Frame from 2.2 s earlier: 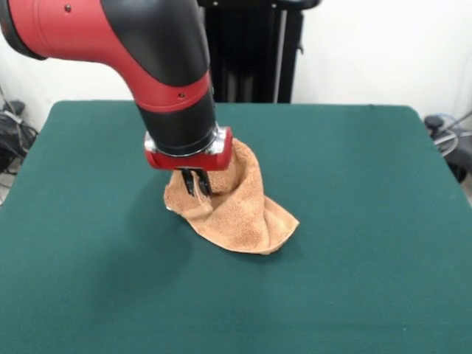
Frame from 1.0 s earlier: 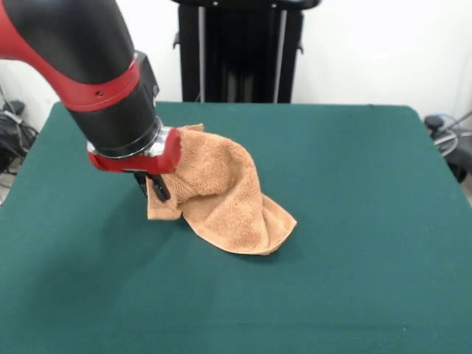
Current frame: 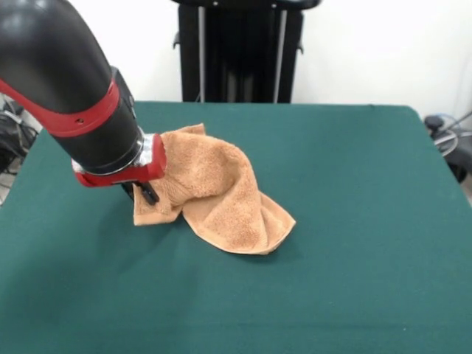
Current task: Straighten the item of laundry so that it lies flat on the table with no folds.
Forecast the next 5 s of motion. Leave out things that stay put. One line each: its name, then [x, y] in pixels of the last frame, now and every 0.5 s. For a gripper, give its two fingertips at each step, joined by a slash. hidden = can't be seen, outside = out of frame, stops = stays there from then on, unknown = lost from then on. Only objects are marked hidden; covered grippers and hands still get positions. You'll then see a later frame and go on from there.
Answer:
orange towel: [217, 191] [213, 186] [208, 181] [199, 180] [191, 179] [180, 179] [165, 175] [136, 178] [97, 187] [87, 185] [80, 183]
gripper: [151, 203]/[151, 203] [145, 176]/[145, 176] [131, 156]/[131, 156] [114, 159]/[114, 159] [102, 154]/[102, 154] [84, 152]/[84, 152] [75, 136]/[75, 136] [67, 98]/[67, 98] [50, 82]/[50, 82] [43, 75]/[43, 75] [39, 71]/[39, 71]

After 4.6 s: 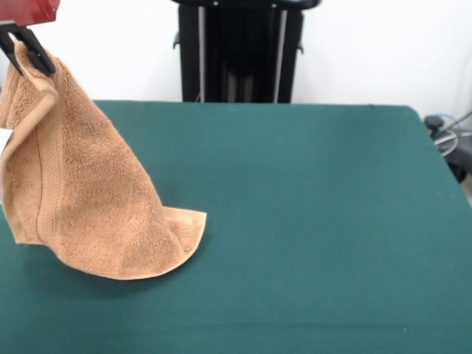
orange towel: [86, 184] [78, 183] [74, 177] [76, 167] [79, 158] [89, 143] [101, 143] [112, 145] [120, 149] [151, 139] [181, 137]
gripper: [44, 76]/[44, 76] [40, 73]/[40, 73] [36, 64]/[36, 64] [38, 50]/[38, 50] [36, 39]/[36, 39] [50, 12]/[50, 12] [69, 11]/[69, 11] [86, 19]/[86, 19] [97, 23]/[97, 23] [128, 21]/[128, 21] [172, 20]/[172, 20]

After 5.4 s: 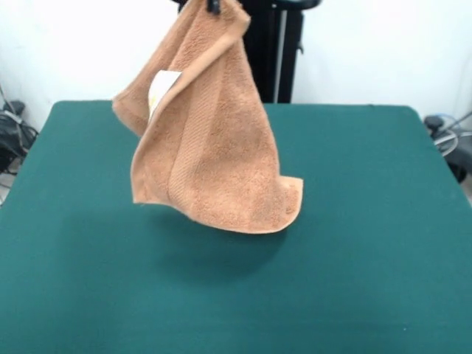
orange towel: [211, 128] [240, 110] [275, 90] [296, 79] [304, 64] [312, 51] [321, 41] [340, 32] [351, 24] [348, 19] [343, 21]
gripper: [227, 12]/[227, 12] outside outside outside outside outside outside outside outside outside outside

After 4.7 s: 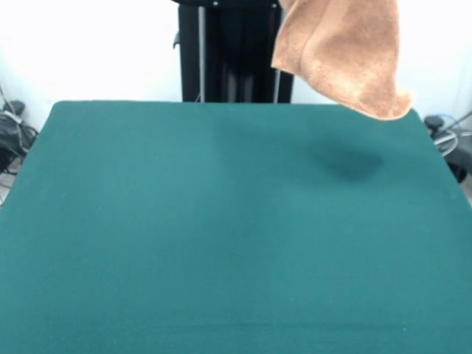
orange towel: [344, 18] [341, 23] [339, 35] [336, 49] [334, 62] [330, 74] [321, 87] [314, 99] [310, 107] [309, 111] [310, 113]
gripper: outside outside outside outside outside outside [338, 4]/[338, 4] [295, 32]/[295, 32] [284, 53]/[284, 53] [284, 72]/[284, 72] [279, 89]/[279, 89]

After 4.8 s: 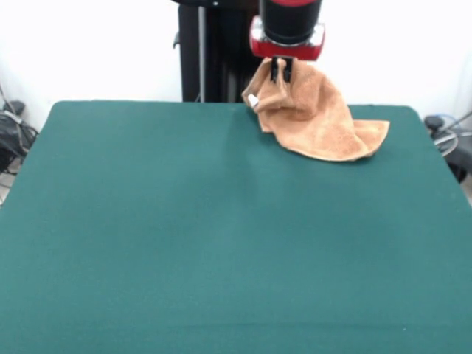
orange towel: [310, 113] [310, 114] [310, 114] [306, 112] [297, 112] [293, 115] [294, 120] [294, 123] [296, 123] [296, 125] [294, 131]
gripper: [281, 83]/[281, 83] [275, 90]/[275, 90] [277, 82]/[277, 82] [279, 74]/[279, 74] [283, 65]/[283, 65] [287, 64]/[287, 64] [288, 86]/[288, 86] [290, 90]/[290, 90] [296, 85]/[296, 85] [299, 86]/[299, 86] [300, 105]/[300, 105]

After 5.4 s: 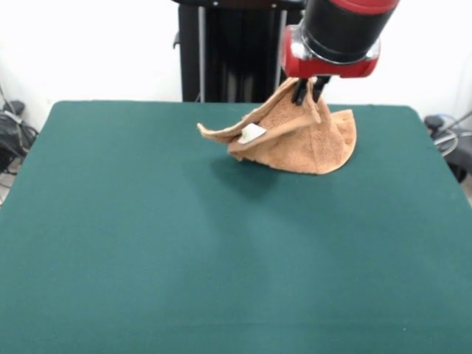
orange towel: [292, 134] [289, 136] [289, 137] [284, 137] [280, 138] [280, 138] [282, 139] [263, 140] [226, 143] [196, 145] [189, 147]
gripper: [305, 104]/[305, 104] [318, 101]/[318, 101] [331, 104]/[331, 104] [315, 106]/[315, 106] [306, 114]/[306, 114] [308, 112]/[308, 112] [319, 112]/[319, 112] [262, 102]/[262, 102] [176, 72]/[176, 72] [142, 67]/[142, 67] [138, 72]/[138, 72]

